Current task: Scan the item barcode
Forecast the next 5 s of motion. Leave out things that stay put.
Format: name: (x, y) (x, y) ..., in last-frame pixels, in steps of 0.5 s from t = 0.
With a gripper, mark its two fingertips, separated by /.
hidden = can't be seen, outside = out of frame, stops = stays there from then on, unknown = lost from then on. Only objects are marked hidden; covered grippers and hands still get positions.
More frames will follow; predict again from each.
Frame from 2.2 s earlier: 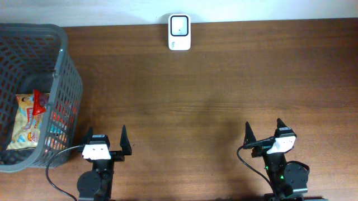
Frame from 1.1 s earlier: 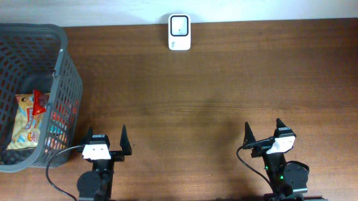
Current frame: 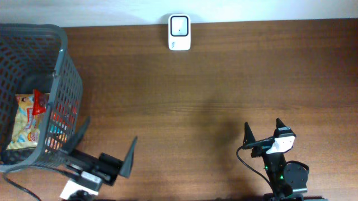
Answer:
red Hacks candy bag: (51, 107) (51, 107) (51, 107) (54, 109) (57, 110) (19, 49) (111, 27) (196, 90) (212, 101) stops
robot's left gripper: (92, 116)/(134, 134) (85, 45)/(124, 57) outside (32, 115)/(52, 94) (54, 115)/(60, 109) (3, 44)/(4, 43) (97, 17)/(97, 17) (198, 98)/(199, 99) (179, 57)/(207, 68) outside/(21, 69) (23, 113)/(47, 96)

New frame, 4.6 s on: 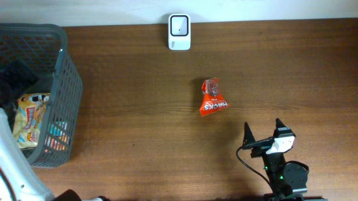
yellow snack bag: (29, 122) (31, 123) (32, 121) (77, 36) (150, 75) (180, 90) stops
teal tissue pack: (58, 131) (58, 131) (61, 124) (61, 124) (61, 124) (61, 124) (61, 124) (61, 122) (61, 119) (60, 117) (60, 116)
orange tissue pack: (56, 143) (56, 143) (56, 143) (56, 143) (56, 143) (56, 143) (56, 143) (57, 142) (57, 140) (58, 137) (58, 133)
robot's left gripper: (4, 103)/(30, 77) (28, 117)/(52, 104) (45, 112)/(45, 112) (67, 34)/(67, 34) (186, 75)/(186, 75) (144, 44)/(176, 49) outside/(21, 83) (53, 138)/(65, 116) (54, 120)/(54, 119) (55, 123)/(57, 119) (43, 120)/(51, 106)

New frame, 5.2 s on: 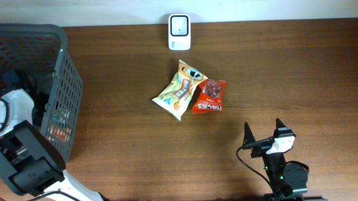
red Hacks candy bag: (210, 97) (210, 97) (211, 97) (212, 97) (214, 98) (214, 98) (214, 98) (214, 98) (214, 98) (214, 98) (221, 99)
yellow snack bag: (180, 90) (180, 90) (182, 90) (183, 90) (183, 90) (183, 90) (183, 90) (183, 90) (183, 90) (183, 90) (191, 92)
teal tissue pack: (60, 116) (35, 57) (149, 83) (195, 94) (194, 95) (195, 94) (195, 94) (195, 94) (195, 94) (195, 94) (205, 98)
orange tissue pack: (58, 133) (58, 133) (58, 133) (58, 133) (58, 133) (58, 133) (58, 133) (57, 135) (44, 98) (181, 63) (180, 89)
robot's left gripper: (51, 124)/(58, 112) (25, 60)/(25, 60) (178, 76)/(178, 76) (176, 64)/(200, 69) (193, 88)/(193, 88) (108, 35)/(140, 28) (11, 114)/(25, 86) (57, 138)/(69, 118) (46, 95)/(46, 95) (174, 60)/(174, 60) (195, 87)/(197, 88)

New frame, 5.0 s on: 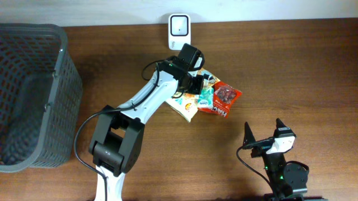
yellow snack bag: (191, 92) (191, 92) (191, 92) (190, 92) (182, 91) stops
teal tissue pack: (205, 98) (205, 98) (210, 103) (207, 105) (203, 106) (202, 106) (202, 106) (202, 106) (202, 107) (197, 106) (197, 106)
orange tissue pack: (180, 89) (174, 88) (169, 87) hidden (156, 89) stops
robot's left gripper: (195, 87)/(197, 88) (157, 75)/(177, 76) (208, 101)/(208, 101) (203, 80)/(208, 81) (180, 62)/(201, 67) (134, 63)/(166, 63) (129, 68)/(160, 65) (114, 62)/(142, 56) (119, 72)/(146, 67) stops
robot's right gripper: (247, 123)/(275, 119) (247, 123)/(275, 119) (247, 123)/(275, 119) (247, 123)/(275, 119) (247, 123)/(275, 119) (247, 123)/(275, 119) (232, 134)/(254, 117) (216, 105)/(232, 91) (201, 104)/(221, 112) (198, 102)/(208, 105) (202, 94)/(212, 97)

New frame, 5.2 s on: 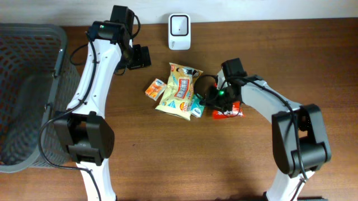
red Hacks candy bag: (227, 102) (235, 103) (236, 103) (237, 103) (238, 101) stops
teal tissue pack: (197, 106) (197, 107) (204, 107) (210, 108) (195, 84) (193, 63) hidden (181, 22) hidden hidden (348, 95)
robot's right gripper: (202, 103)/(210, 106) (200, 105)/(208, 108) (205, 106)/(216, 109) (212, 104)/(222, 106) (200, 91)/(201, 92) (194, 68)/(194, 68) (208, 16)/(208, 16) (184, 27)/(184, 26) (185, 28)/(185, 27) (273, 20)/(273, 20) (330, 78)/(350, 96)

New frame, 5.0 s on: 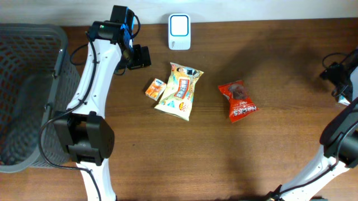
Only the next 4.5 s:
red Hacks candy bag: (239, 101) (239, 101) (239, 104) (239, 104) (239, 104) (239, 104) (239, 104) (237, 104) (223, 98) (206, 90)
robot's right gripper: (330, 78)/(350, 96) (233, 76)/(244, 80) (222, 99)/(234, 105) (218, 97)/(234, 105) (219, 98)/(237, 105) (221, 92)/(241, 98) (233, 81)/(255, 87) (224, 95)/(244, 94) (228, 95)/(228, 95) (214, 88)/(229, 87)

